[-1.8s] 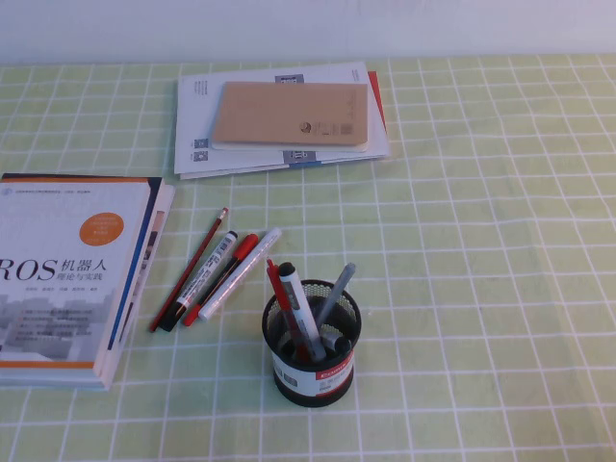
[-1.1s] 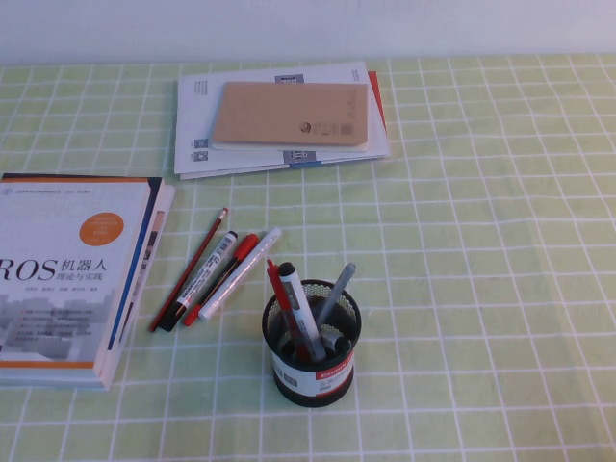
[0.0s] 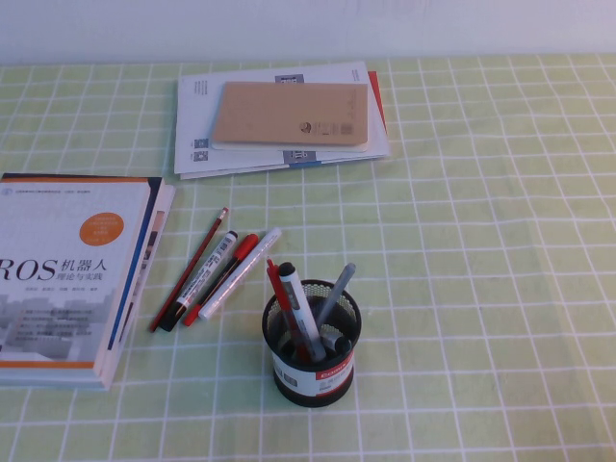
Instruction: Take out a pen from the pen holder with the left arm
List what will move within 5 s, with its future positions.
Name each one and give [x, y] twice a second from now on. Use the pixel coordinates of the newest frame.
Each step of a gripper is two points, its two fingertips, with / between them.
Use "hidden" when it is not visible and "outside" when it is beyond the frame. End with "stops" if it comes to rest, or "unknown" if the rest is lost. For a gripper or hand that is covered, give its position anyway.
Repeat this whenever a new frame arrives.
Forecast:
black mesh pen holder: [312, 344] [312, 344] [312, 344] [312, 344] [312, 344] [312, 344] [312, 344] [312, 344] [309, 344] [302, 342] [299, 341]
grey pen: [323, 315] [323, 315] [323, 315] [323, 315] [323, 315] [323, 315] [323, 315] [323, 315] [320, 314] [314, 313] [311, 311]
robot's left gripper: outside outside [82, 347]/[82, 347] [226, 328]/[226, 328] [267, 243]/[267, 243] [263, 281]/[266, 282] [300, 327]/[337, 332] [343, 310]/[381, 320] [301, 289]/[339, 296] [303, 287]/[340, 294] [303, 277]/[335, 284]

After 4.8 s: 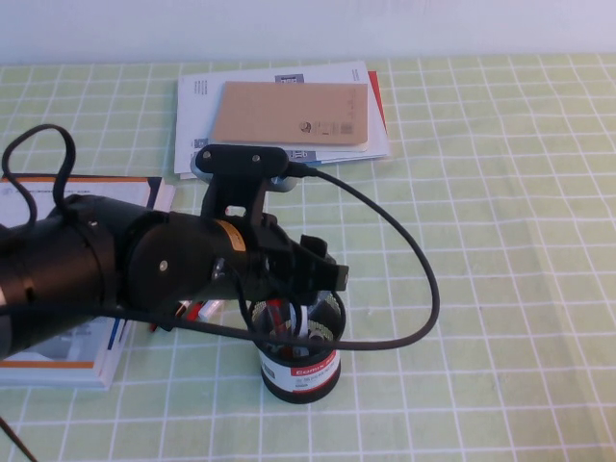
white marker with black cap: [301, 317] [302, 315] [290, 306] [257, 283] [225, 260] [204, 248] [200, 253] [207, 260] [248, 273] [254, 275] [259, 277]
grey pen: [311, 311] [311, 311] [312, 313] [314, 317] [315, 321] stops
robot's left gripper: [301, 277]/[338, 286] [309, 282]/[329, 287] [317, 284]/[330, 287] [315, 270]/[328, 274] [279, 217]/[294, 222] [165, 156]/[181, 164] [187, 170]/[200, 177] [247, 219]/[257, 223] [284, 228]/[292, 232] [301, 239]/[309, 244] [299, 234]/[313, 243]

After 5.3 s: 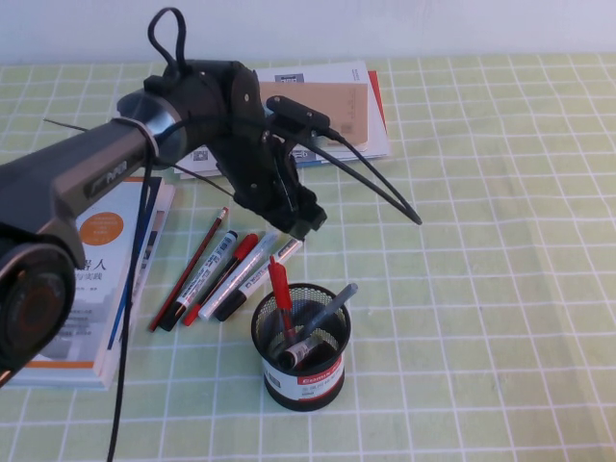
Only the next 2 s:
robot's left gripper: [292, 224]/[312, 238] [207, 149]/[207, 150] [116, 242]/[116, 242] [54, 279]/[54, 279] outside

